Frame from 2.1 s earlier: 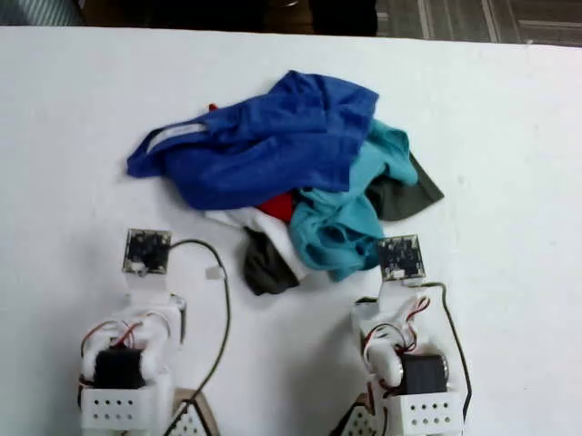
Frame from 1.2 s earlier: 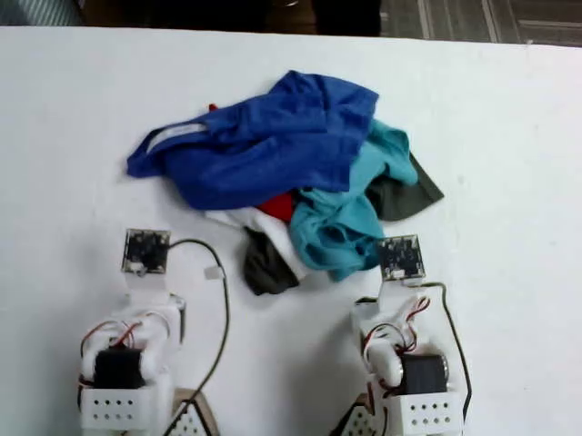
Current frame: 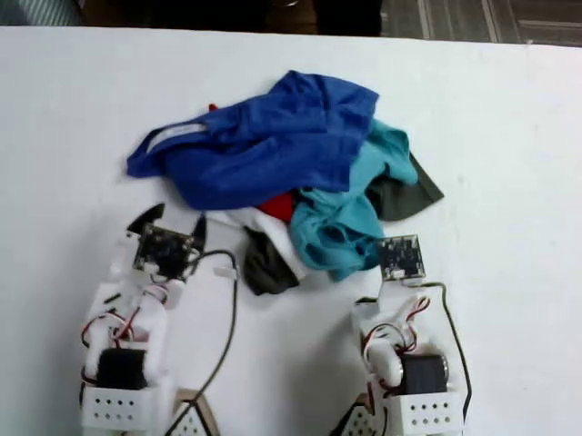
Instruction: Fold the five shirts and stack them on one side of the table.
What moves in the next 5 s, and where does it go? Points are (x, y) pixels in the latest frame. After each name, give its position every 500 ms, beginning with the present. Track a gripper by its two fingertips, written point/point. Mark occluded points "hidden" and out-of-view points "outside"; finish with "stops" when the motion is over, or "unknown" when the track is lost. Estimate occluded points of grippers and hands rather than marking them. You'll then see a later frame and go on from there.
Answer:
blue shirt: (264, 145) (264, 145) (264, 145) (264, 145) (264, 147) (258, 142) (249, 131) (173, 128) (52, 133) (23, 148) (23, 151)
teal shirt: (346, 203) (346, 203) (346, 203) (346, 203) (346, 203) (339, 198) (326, 190) (238, 177) (87, 197) (51, 211) (49, 215)
red shirt: (260, 176) (260, 176) (260, 176) (260, 176) (261, 177) (254, 172) (241, 163) (175, 168) (117, 175) (77, 185) (74, 187)
left gripper: (164, 203)/(203, 214) (172, 193)/(220, 212) (184, 183)/(237, 206) (202, 174)/(251, 198) (246, 182)/(292, 202) (266, 179)/(301, 194) (266, 168)/(282, 175) (149, 158)/(160, 159) (4, 163)/(15, 159) outside outside

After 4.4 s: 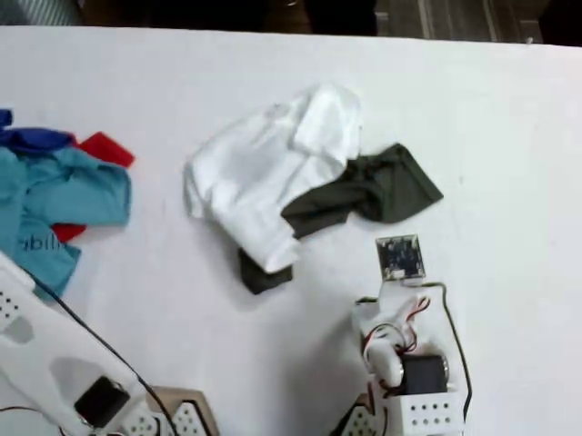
teal shirt: (52, 211) (50, 214) (48, 217) (45, 223) (45, 228) (45, 228) (45, 228) (45, 228) (45, 228) (44, 231) (42, 234)
white shirt: (271, 169) (271, 169) (271, 169) (271, 169) (271, 169) (271, 169) (271, 166) (251, 154) (133, 167) (50, 198) (44, 211)
left gripper: outside outside outside (0, 173)/(16, 144) (102, 161)/(167, 156) (193, 202)/(252, 221) (222, 219)/(244, 226) (159, 186)/(173, 188) outside outside outside
right gripper: (371, 307)/(382, 305) (371, 307)/(382, 305) (371, 307)/(382, 305) (371, 307)/(382, 305) (371, 307)/(382, 305) (371, 307)/(382, 305) (371, 307)/(382, 305) (371, 307)/(382, 305) (370, 307)/(381, 305) (359, 300)/(372, 295) (344, 283)/(365, 272)

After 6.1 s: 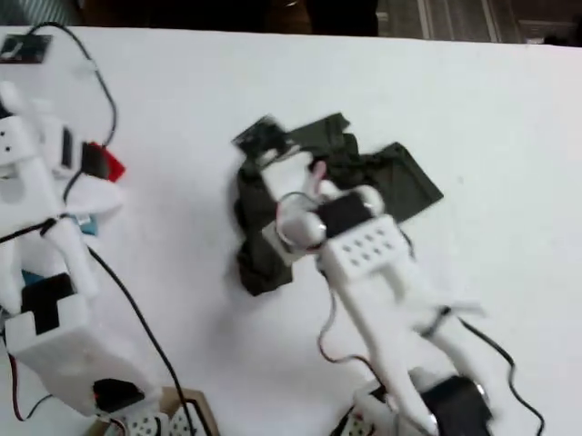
dark olive shirt: (321, 192) (321, 192) (321, 192) (321, 192) (321, 192) (322, 191) (326, 190) (330, 188) (387, 193) (420, 210) (434, 217)
left gripper: (50, 193)/(107, 174) (53, 202)/(108, 184) (38, 208)/(93, 190) (38, 208)/(92, 191) (37, 209)/(91, 191) (33, 212)/(86, 195) (33, 213)/(86, 196) (33, 213)/(85, 197) (127, 188)/(192, 190) (277, 189)/(320, 219) (320, 208)/(353, 237)
right gripper: (281, 253)/(319, 222) (253, 287)/(280, 261) (252, 281)/(264, 271) (271, 263)/(288, 252) (325, 221)/(367, 201) (256, 279)/(287, 251) (282, 250)/(303, 232) (308, 220)/(319, 213) (457, 223)/(469, 223) (516, 230)/(527, 234) (529, 240)/(540, 244)

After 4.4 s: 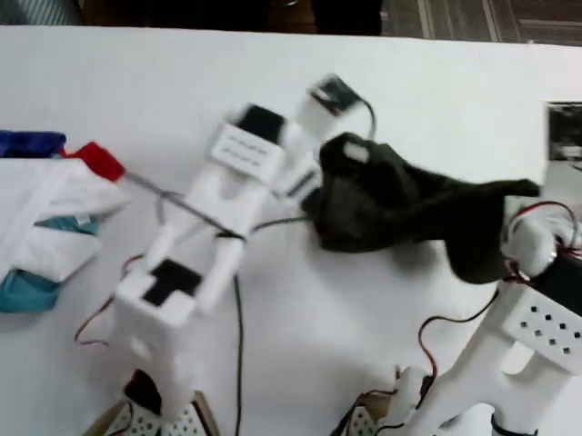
dark olive shirt: (418, 209) (432, 216) (436, 222) (398, 208) (347, 190) (313, 188) (305, 182) (297, 177) (289, 175) (305, 211) (305, 218)
left gripper: (271, 186)/(316, 216) (315, 205)/(349, 235) (345, 209)/(362, 224) (298, 166)/(308, 174) (222, 132)/(232, 138) (164, 167)/(175, 170) (160, 151)/(171, 154) (156, 135)/(167, 138) (146, 122)/(159, 126) (152, 185)/(165, 189) (185, 225)/(199, 231)
right gripper: (514, 229)/(526, 233) (527, 238)/(539, 243) (531, 245)/(544, 250) (497, 248)/(521, 254) (431, 257)/(467, 258) (327, 282)/(369, 261) (347, 257)/(378, 242) (367, 232)/(387, 224) (400, 211)/(412, 207) (436, 232)/(448, 227) (422, 220)/(434, 218)

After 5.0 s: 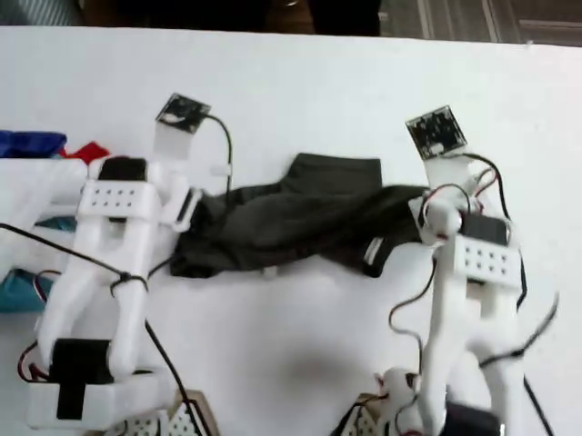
dark olive shirt: (305, 218) (306, 218) (306, 218) (306, 213) (305, 215) (296, 233) (289, 239) (287, 229) (286, 223) stops
left gripper: (185, 223)/(196, 228) (186, 252)/(231, 280) (205, 256)/(233, 271) (207, 214)/(218, 220) (205, 220)/(216, 225) (221, 294)/(237, 304) (192, 270)/(231, 292) (173, 235)/(203, 247) (160, 216)/(188, 225) (160, 256)/(201, 272) (166, 276)/(205, 290)
right gripper: (422, 221)/(434, 218) (425, 215)/(440, 213) (413, 238)/(448, 235) (399, 253)/(433, 249) stops

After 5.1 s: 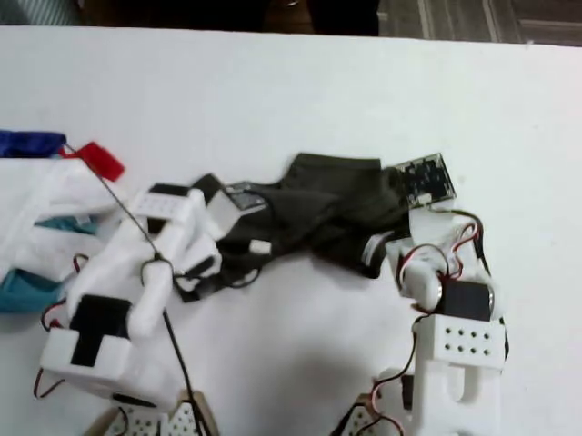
dark olive shirt: (286, 223) (286, 225) (286, 225) (292, 220) (298, 215) (296, 209) (277, 217) (268, 225) stops
left gripper: (167, 280)/(206, 293) (170, 282)/(201, 294) (187, 298)/(198, 303) (183, 274)/(194, 280) (178, 250)/(189, 256) (153, 223)/(164, 229) (125, 269)/(135, 276) (121, 304)/(131, 312) stops
right gripper: (397, 253)/(429, 249) (397, 253)/(429, 249) (397, 253)/(429, 249) (397, 252)/(430, 248) (397, 251)/(431, 247) (399, 234)/(438, 232) (356, 188)/(398, 182) (329, 179)/(371, 169) (306, 166)/(344, 154) (310, 169)/(342, 159) (306, 173)/(326, 166)

